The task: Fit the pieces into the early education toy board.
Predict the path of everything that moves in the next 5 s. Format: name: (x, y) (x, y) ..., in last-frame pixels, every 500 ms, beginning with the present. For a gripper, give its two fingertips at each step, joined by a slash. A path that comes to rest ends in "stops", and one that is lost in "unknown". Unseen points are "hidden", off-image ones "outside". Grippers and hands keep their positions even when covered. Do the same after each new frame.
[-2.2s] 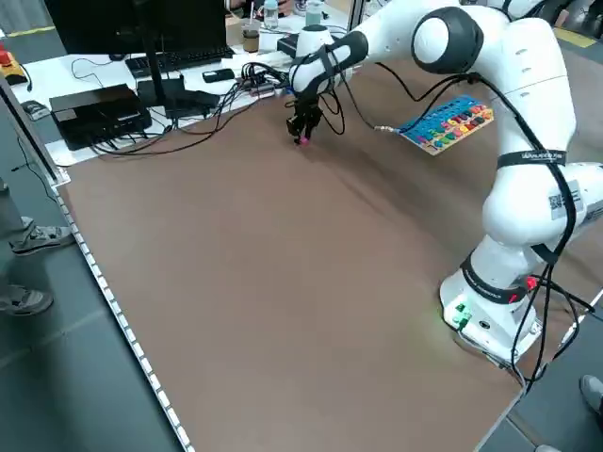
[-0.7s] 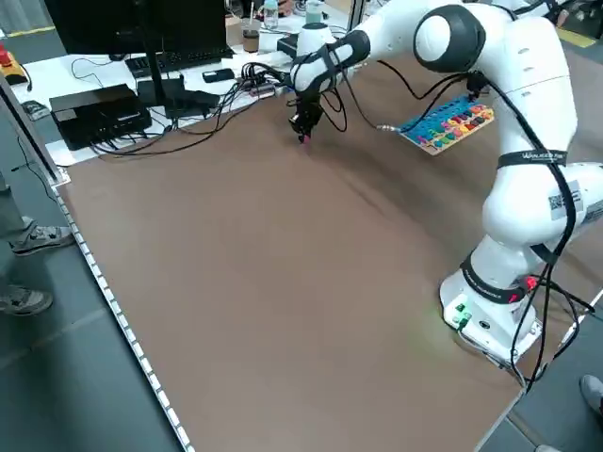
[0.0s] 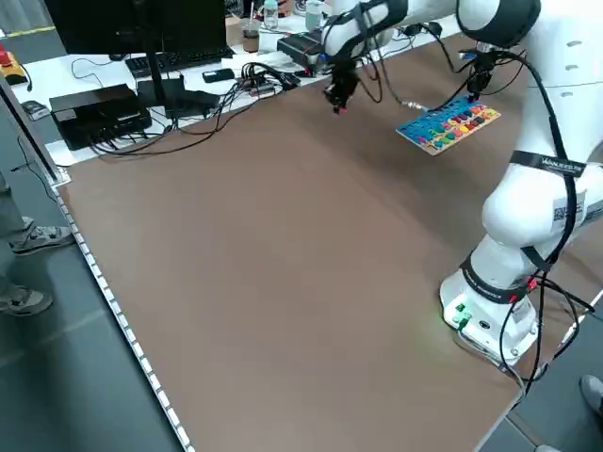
small pink puzzle piece: (341, 110) (381, 110) (421, 109) (441, 117) (445, 127) (442, 131) (440, 135) (438, 138) stops
left gripper: (336, 112)/(343, 108) (377, 112)/(383, 108) (417, 111)/(424, 108) (437, 118)/(443, 114) (441, 128)/(447, 124) (439, 132)/(444, 129) (436, 136)/(442, 133) (434, 139)/(440, 136) stops

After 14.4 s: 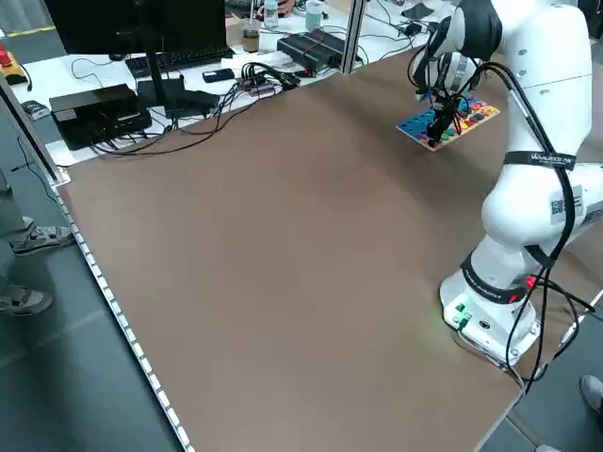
left gripper: (432, 146)/(436, 142) (431, 146)/(436, 142) (431, 146)/(436, 142) (431, 146)/(436, 142) (431, 146)/(436, 142) (431, 146)/(436, 142) (430, 146)/(437, 142) (429, 145)/(438, 140) (429, 138)/(437, 134) (428, 132)/(435, 128) (421, 119)/(429, 115)
right gripper: (468, 99)/(473, 98) (468, 99)/(473, 98) (468, 99)/(473, 98) (468, 99)/(473, 98) (468, 99)/(473, 98) (468, 99)/(473, 98) (468, 98)/(473, 98) (468, 96)/(473, 95) (467, 89)/(472, 88) (466, 81)/(472, 80) (465, 75)/(471, 74)

